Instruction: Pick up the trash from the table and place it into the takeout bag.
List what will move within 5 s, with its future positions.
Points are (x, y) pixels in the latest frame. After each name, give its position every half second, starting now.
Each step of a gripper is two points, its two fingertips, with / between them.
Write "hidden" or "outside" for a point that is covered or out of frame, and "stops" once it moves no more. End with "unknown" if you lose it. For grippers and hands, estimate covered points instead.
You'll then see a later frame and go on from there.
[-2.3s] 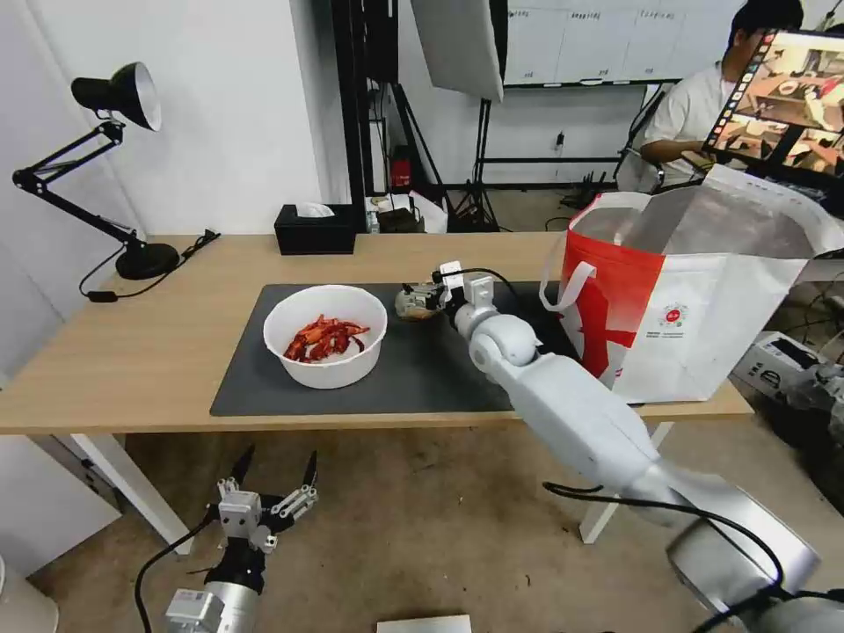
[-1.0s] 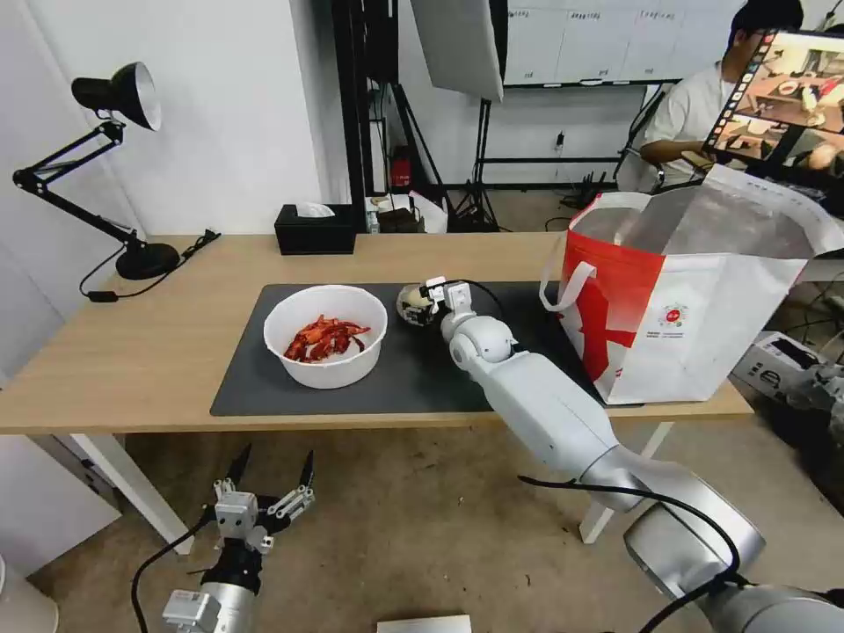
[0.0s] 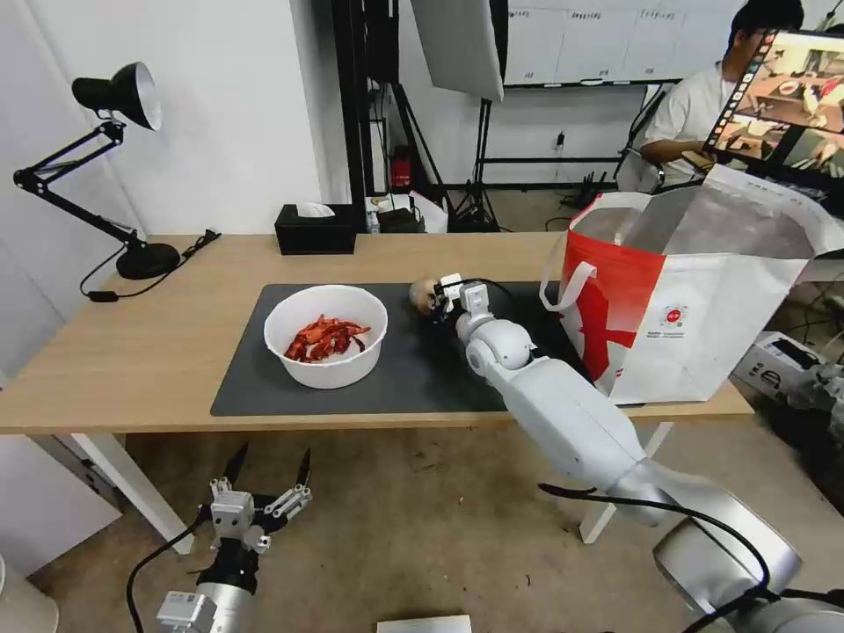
crumpled plastic wrapper: (429, 295) (517, 252) (604, 209) (638, 193) (630, 203) (615, 222) (612, 224) (611, 232) (608, 235) hidden hidden
robot's right gripper: (436, 288)/(434, 289) (507, 186)/(504, 186) (652, 181)/(648, 181) (647, 191)/(643, 190) (672, 190)/(634, 189) (688, 197)/(612, 194) (686, 196)/(610, 193) (679, 219)/(609, 205) (679, 228)/(614, 204) (684, 225)/(622, 196) (685, 215)/(621, 188)

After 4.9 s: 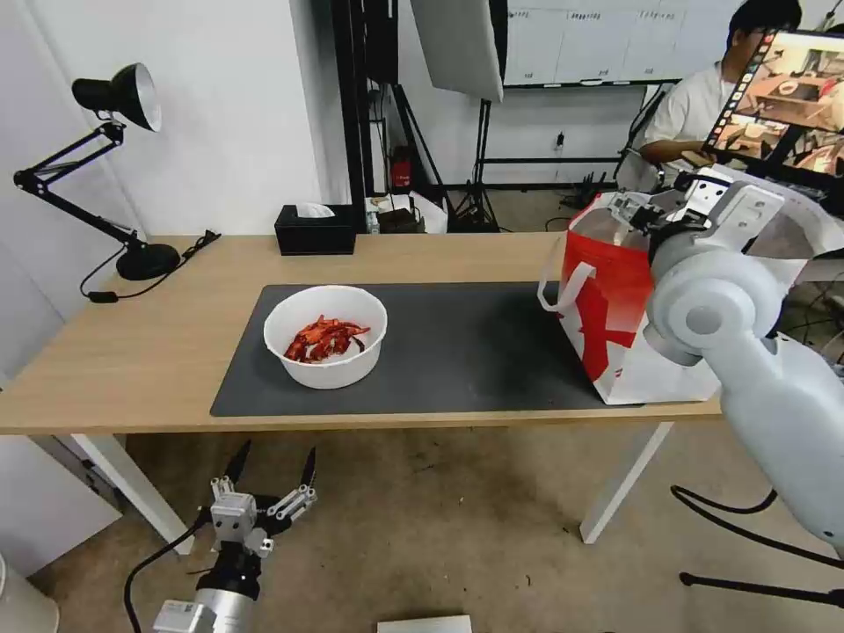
robot's left gripper: (247, 445)/(314, 451) (246, 443)/(314, 450) (243, 441)/(311, 446) (242, 442)/(311, 447) (245, 445)/(314, 450) (246, 447)/(314, 451) (206, 379)/(275, 382) (213, 348)/(268, 340) (231, 343)/(273, 326) (254, 341)/(297, 327) (257, 341)/(293, 330)
robot's right gripper: (687, 217)/(623, 191) (641, 193)/(578, 176) (565, 243)/(504, 260) (583, 383)/(524, 393) (582, 414)/(524, 422) stops

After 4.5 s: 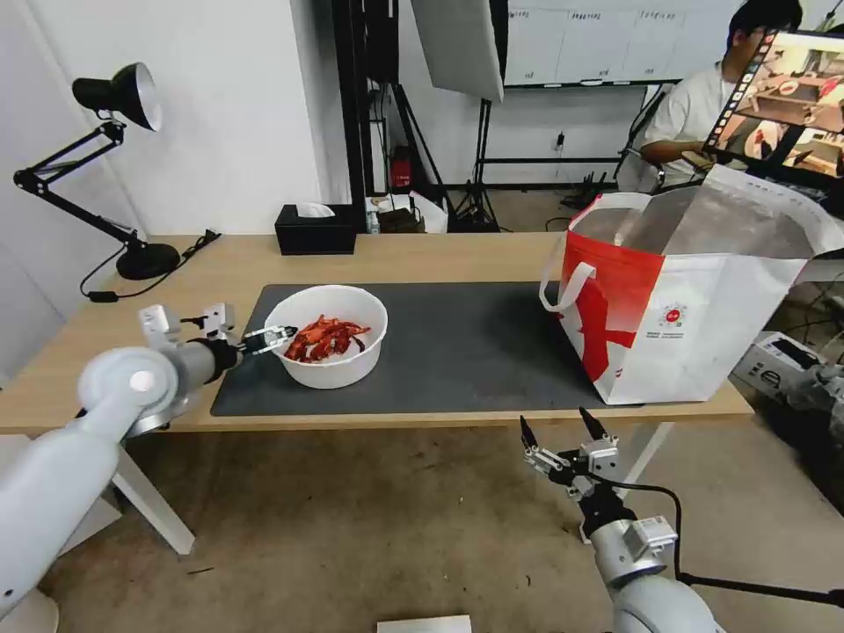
white bowl with crayfish shells: (326, 336) (326, 339) (326, 341) (336, 319) (362, 258) (388, 198) (488, 168) (608, 145) (664, 155) (679, 188) (685, 210)
robot's left gripper: (254, 341)/(297, 327) (257, 341)/(293, 330) (269, 335)/(280, 331) (278, 297)/(278, 297) (262, 213)/(262, 213) (314, 183)/(314, 183) (428, 118)/(428, 118) (572, 109)/(572, 109) (577, 125)/(577, 125) (617, 139)/(617, 139) (625, 178)/(625, 178)

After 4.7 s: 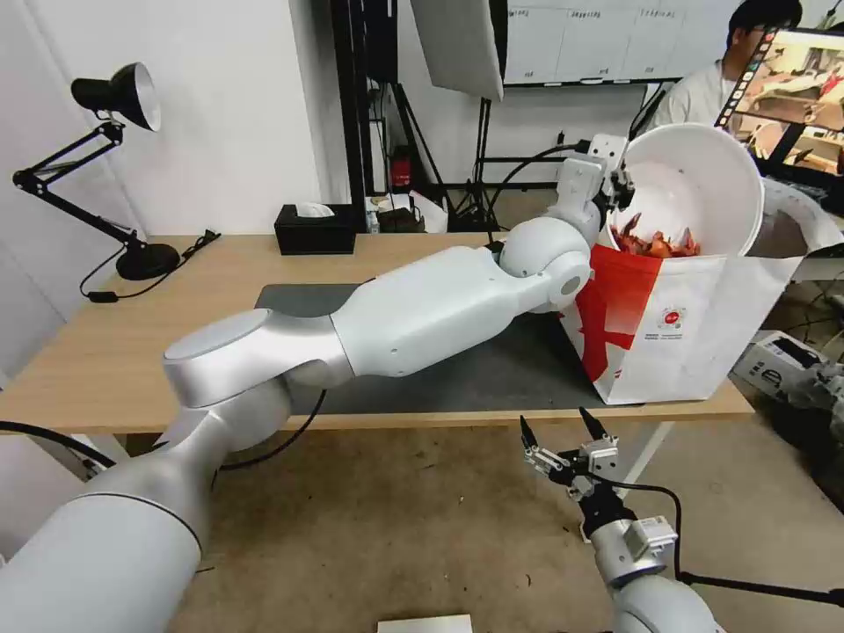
white bowl with crayfish shells: (684, 200) (686, 217) (688, 233) (676, 248) hidden hidden hidden hidden hidden hidden hidden
robot's left gripper: (622, 158)/(622, 158) (626, 181)/(627, 181) (623, 194)/(624, 194) (620, 203)/(621, 203) (610, 207)/(643, 211) (583, 194)/(649, 200) (537, 173)/(603, 185) (458, 208)/(518, 218) (390, 223)/(451, 229) (305, 269)/(367, 276) (231, 338)/(300, 339)

